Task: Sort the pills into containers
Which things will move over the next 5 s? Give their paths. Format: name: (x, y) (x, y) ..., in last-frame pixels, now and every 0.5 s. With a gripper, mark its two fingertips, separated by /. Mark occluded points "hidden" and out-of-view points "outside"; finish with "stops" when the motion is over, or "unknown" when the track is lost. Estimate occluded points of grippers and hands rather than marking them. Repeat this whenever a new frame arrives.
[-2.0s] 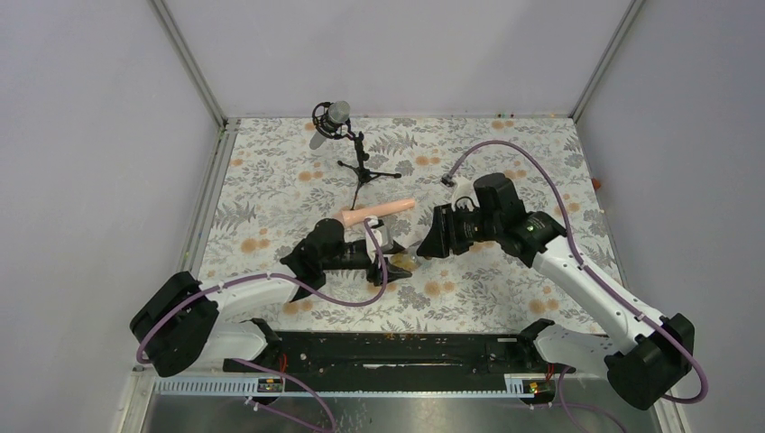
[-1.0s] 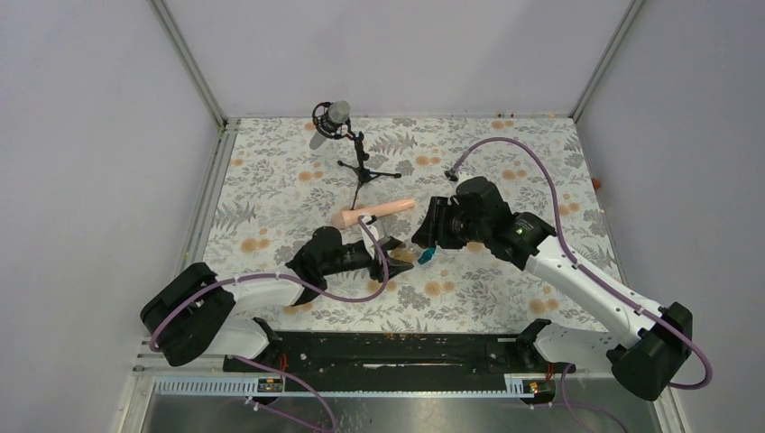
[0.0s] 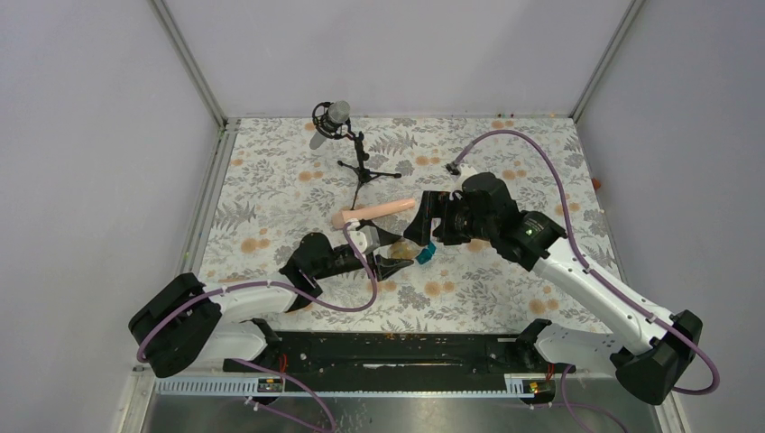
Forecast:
robot's left gripper: (408, 241)/(413, 259) (407, 240)/(413, 258) (407, 239)/(412, 258) (406, 241)/(412, 259) (407, 241)/(413, 260) (408, 240)/(413, 259) (408, 242)/(412, 261) (404, 237)/(411, 254) (410, 243)/(414, 260) (421, 257)/(417, 276) (421, 258)/(417, 276)
robot's right gripper: (405, 233)/(432, 232) (407, 223)/(432, 222) (411, 219)/(439, 220) (405, 231)/(427, 220) (410, 243)/(426, 229) (410, 241)/(420, 234) (410, 243)/(419, 236) (406, 231)/(420, 232) (401, 224)/(429, 217) (419, 254)/(435, 228) (419, 254)/(429, 235)

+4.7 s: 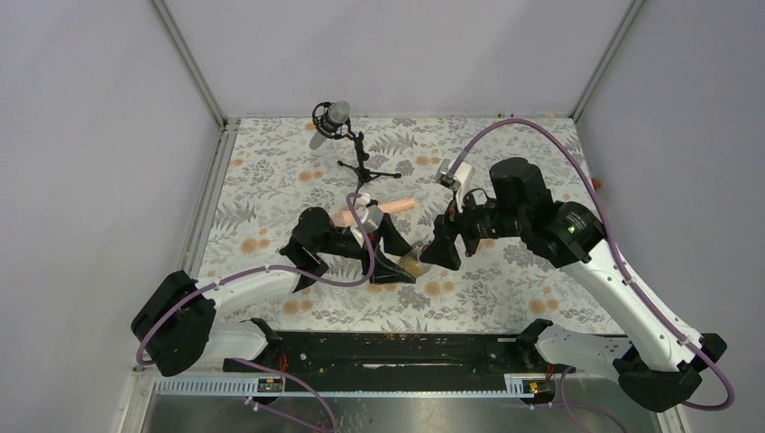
clear amber pill bottle: (414, 262) (411, 255) (409, 249) (407, 250) (406, 250) (404, 252) (402, 251) (400, 248) (396, 244) (395, 241) (401, 247)
robot's left gripper: (421, 259)/(417, 277) (420, 255)/(417, 273) (415, 243)/(416, 260) (413, 243)/(414, 262) (412, 245)/(414, 263) (411, 245)/(413, 263) (408, 245)/(411, 263) (408, 243)/(412, 259) (401, 240)/(406, 257) (398, 234)/(405, 252) (405, 240)/(409, 259)
robot's right gripper: (420, 257)/(433, 232) (415, 249)/(425, 235) (405, 232)/(422, 224) (413, 244)/(428, 227) (417, 244)/(427, 233) (415, 243)/(424, 234) (408, 241)/(418, 235) (409, 236)/(419, 228) (403, 234)/(415, 231) (393, 227)/(419, 229) (406, 234)/(433, 217)

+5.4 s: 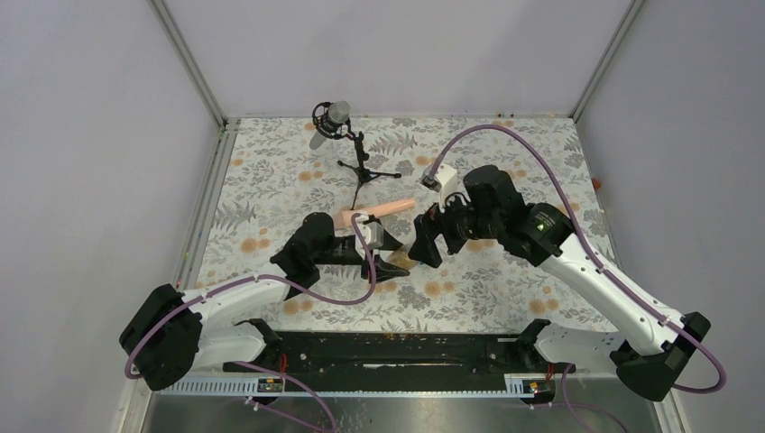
robot's left gripper: (409, 251)/(410, 271) (408, 252)/(409, 272) (409, 249)/(409, 269) (409, 250)/(409, 270) (409, 249)/(409, 269) (409, 250)/(410, 270) (409, 250)/(410, 269) (409, 247)/(411, 267) (409, 249)/(410, 269) (401, 234)/(407, 252) (404, 236)/(409, 255)
robot's right gripper: (409, 254)/(430, 231) (403, 235)/(429, 221) (410, 225)/(439, 213) (404, 249)/(424, 228) (414, 225)/(444, 216) (408, 244)/(429, 223) (405, 241)/(427, 224) (415, 222)/(444, 213) (409, 257)/(423, 238) (402, 231)/(415, 229) (404, 239)/(429, 223)

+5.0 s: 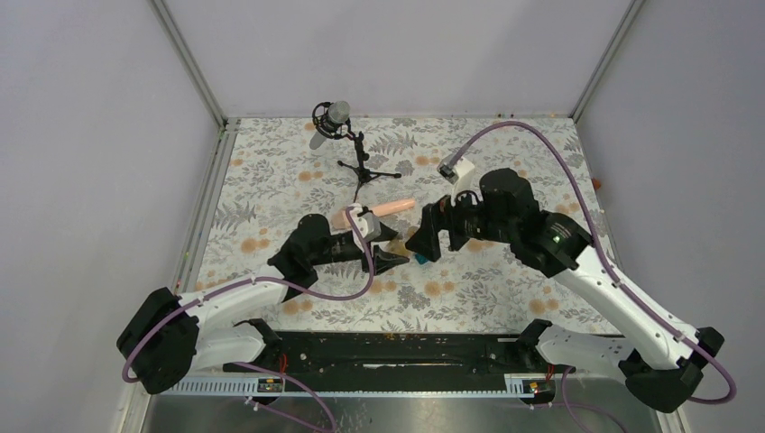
robot's left gripper: (405, 239)/(410, 258) (411, 253)/(411, 272) (401, 238)/(407, 256) (405, 246)/(409, 264) (410, 258)/(409, 277) (405, 249)/(407, 267) (409, 258)/(409, 277) (414, 256)/(413, 275) (408, 239)/(412, 257) (408, 251)/(410, 270) (410, 256)/(409, 276)
robot's right gripper: (406, 243)/(429, 224) (415, 254)/(422, 242) (404, 231)/(417, 228) (405, 243)/(424, 221) (411, 257)/(417, 248) (396, 233)/(425, 231) (414, 259)/(431, 232) (414, 257)/(420, 249) (391, 230)/(419, 229) (403, 250)/(416, 230) (410, 258)/(417, 246)

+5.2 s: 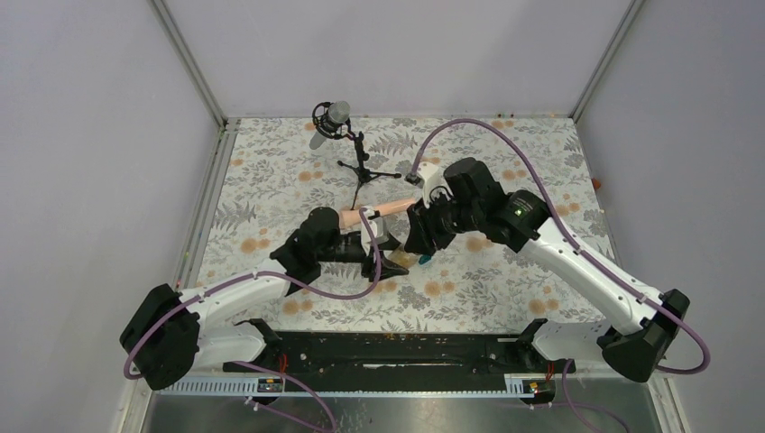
clear amber pill bottle: (404, 256) (408, 240) (412, 225) hidden hidden hidden hidden (518, 221) stops
robot's left gripper: (407, 250)/(409, 269) (401, 232)/(408, 250) (401, 224)/(409, 244) (374, 201)/(399, 226) (329, 200)/(363, 210) (338, 216)/(366, 217) (388, 245)/(404, 240) (405, 252)/(415, 246) (411, 249)/(418, 245) stops
robot's right gripper: (405, 247)/(414, 238) (392, 222)/(422, 218) (395, 234)/(412, 230) (477, 206)/(496, 211) (497, 226)/(520, 237) (500, 213)/(530, 227) (461, 233)/(479, 236) (448, 246)/(465, 250) (445, 248)/(461, 252) (440, 250)/(457, 253) (427, 248)/(444, 252)

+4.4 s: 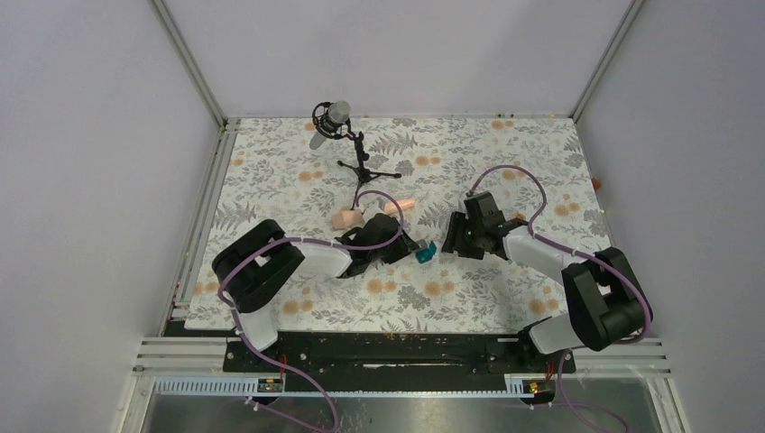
robot's left gripper: (410, 250)/(417, 246) (411, 249)/(416, 246) (412, 249)/(417, 246) (410, 250)/(421, 242) (411, 257)/(422, 250) (416, 259)/(422, 256) (416, 260)/(420, 259) (415, 262)/(419, 261) (410, 258)/(418, 255) (398, 245)/(407, 242) (374, 243)/(383, 240)
robot's right gripper: (443, 249)/(459, 253) (429, 247)/(446, 251) (424, 246)/(440, 250) (424, 249)/(440, 252) (424, 249)/(439, 253) (423, 249)/(439, 254) (421, 254)/(434, 258) (422, 255)/(433, 258) (420, 248)/(437, 253) (423, 239)/(446, 238) (417, 250)/(440, 236)

